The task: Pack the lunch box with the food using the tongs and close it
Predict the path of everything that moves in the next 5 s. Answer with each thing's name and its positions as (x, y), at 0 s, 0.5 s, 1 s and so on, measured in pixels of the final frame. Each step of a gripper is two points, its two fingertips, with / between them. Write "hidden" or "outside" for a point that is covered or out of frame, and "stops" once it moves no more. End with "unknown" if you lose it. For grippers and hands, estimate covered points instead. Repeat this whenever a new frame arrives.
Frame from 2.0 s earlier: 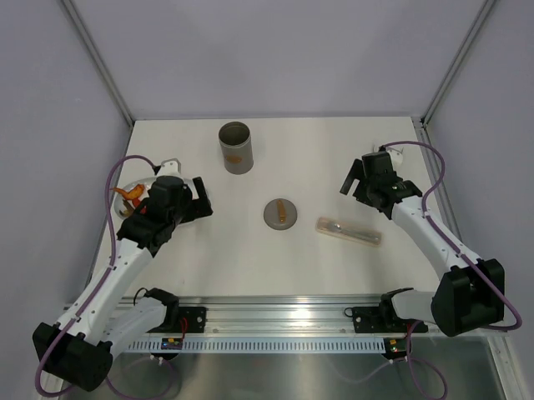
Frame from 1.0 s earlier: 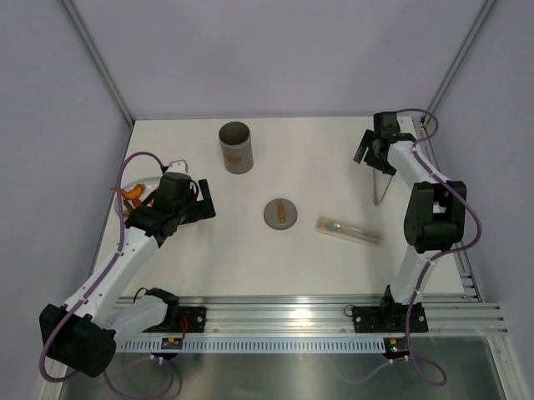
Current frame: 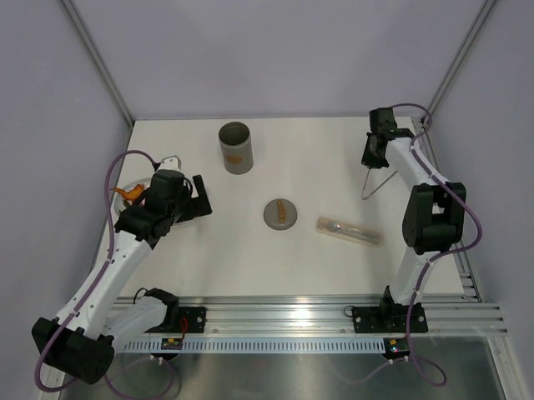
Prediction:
metal tongs: (380, 165) (303, 187) (258, 221) (245, 234) (244, 235) (243, 237) (243, 237) (243, 237) (243, 237) (243, 235) (238, 232)
robot's left gripper: (179, 211)/(208, 204) (160, 202)/(191, 192) (148, 206)/(180, 193) (148, 208)/(180, 194) (148, 211)/(180, 197) (192, 224)/(223, 215) (228, 249)/(256, 243) (235, 252)/(262, 246) (235, 252)/(261, 246) (238, 250)/(262, 244) (235, 246)/(258, 239)
robot's right gripper: (369, 167)/(369, 167) (289, 191)/(289, 191) (248, 231)/(248, 231) (236, 244)/(236, 244) (225, 246)/(243, 237) (291, 180)/(320, 179) (306, 188)/(335, 188) (304, 192)/(333, 193) (304, 198)/(333, 198) (308, 206)/(336, 206) (307, 205)/(335, 205)

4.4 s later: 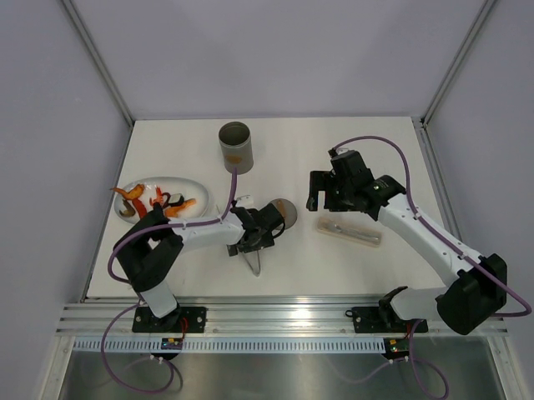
metal tongs: (244, 236) (239, 233) (234, 230) (227, 222) (213, 216) (199, 209) (192, 204) (191, 205) (189, 204) (187, 206) (184, 208)
robot's left gripper: (238, 250)/(262, 244) (234, 247)/(259, 240) (236, 243)/(241, 241) (223, 221)/(228, 221) (203, 219)/(211, 218) (193, 218)/(204, 217) (185, 213)/(196, 212) (186, 211)/(198, 210) (184, 207)/(197, 208) (181, 209)/(194, 210) (179, 210)/(192, 212)

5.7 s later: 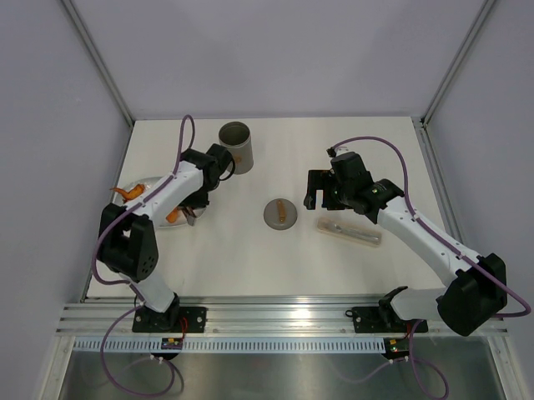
metal tongs: (184, 205) (186, 185) (194, 166) (210, 150) (227, 145) (217, 151) (207, 157) (196, 169) (179, 213) (181, 216) (183, 217)
robot's left gripper: (179, 208)/(187, 209) (176, 198)/(183, 198) (186, 173)/(194, 172) (211, 152)/(219, 151) (224, 144)/(231, 143) (224, 146)/(235, 145) (223, 146)/(234, 144) (196, 167)/(201, 166) (178, 215)/(183, 214) (179, 219)/(187, 218) (178, 218)/(191, 217)

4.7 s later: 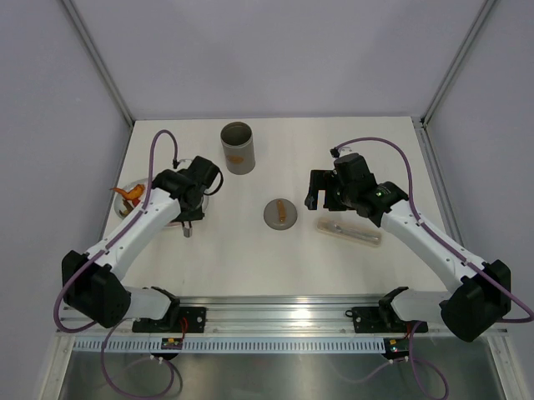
metal tongs: (182, 217) (184, 217) (184, 218) (184, 218) (184, 219) (184, 215) (191, 193) (208, 160) (230, 141) (235, 139) (214, 153)
robot's left gripper: (180, 219)/(189, 218) (181, 216)/(194, 216) (182, 215)/(194, 216) (182, 216)/(195, 217) (181, 216)/(194, 217) (181, 216)/(185, 217) (181, 195)/(186, 196) (203, 158)/(208, 158) (230, 140)/(234, 140) (226, 140)/(237, 140) (227, 144)/(231, 144)

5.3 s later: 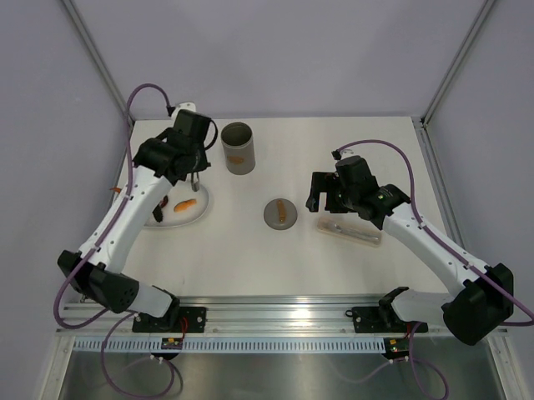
metal tongs: (194, 165) (163, 196) (161, 203) (161, 210) (160, 214) (159, 214) (160, 219) (159, 217) (156, 198) (186, 165) (216, 147)
black sea cucumber: (158, 212) (158, 212) (158, 212) hidden hidden hidden hidden hidden hidden (194, 149) (222, 132)
robot's left gripper: (194, 162)/(198, 161) (158, 204)/(162, 203) (156, 213)/(165, 209) (154, 219)/(167, 214) (154, 220)/(165, 215) (153, 219)/(165, 214) (153, 226)/(165, 221) (157, 220)/(164, 216) (155, 202)/(162, 198) (187, 164)/(195, 162) (214, 148)/(221, 147)

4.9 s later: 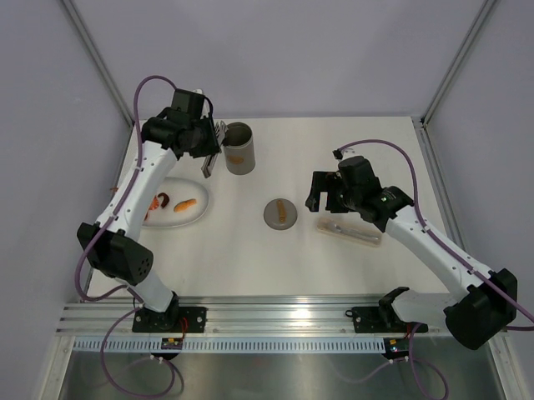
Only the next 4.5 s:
metal tongs: (214, 148) (222, 140) (224, 140) (179, 161) (142, 194) (138, 204) (140, 205) (142, 205) (142, 204) (135, 193)
black sea cucumber: (220, 133) (229, 128) hidden hidden hidden hidden hidden hidden hidden hidden
robot's left gripper: (212, 152)/(219, 150) (220, 143)/(227, 141) (221, 144)/(232, 141) (184, 156)/(189, 155) (136, 206)/(144, 202) (136, 212)/(147, 205) (139, 211)/(151, 204) (139, 214)/(152, 206) (142, 212)/(151, 207) (136, 200)/(144, 195)
robot's right gripper: (307, 203)/(335, 202) (308, 205)/(336, 205) (308, 206)/(336, 206) (308, 205)/(336, 205) (306, 206)/(334, 206) (302, 206)/(329, 205) (297, 207)/(324, 206) stops

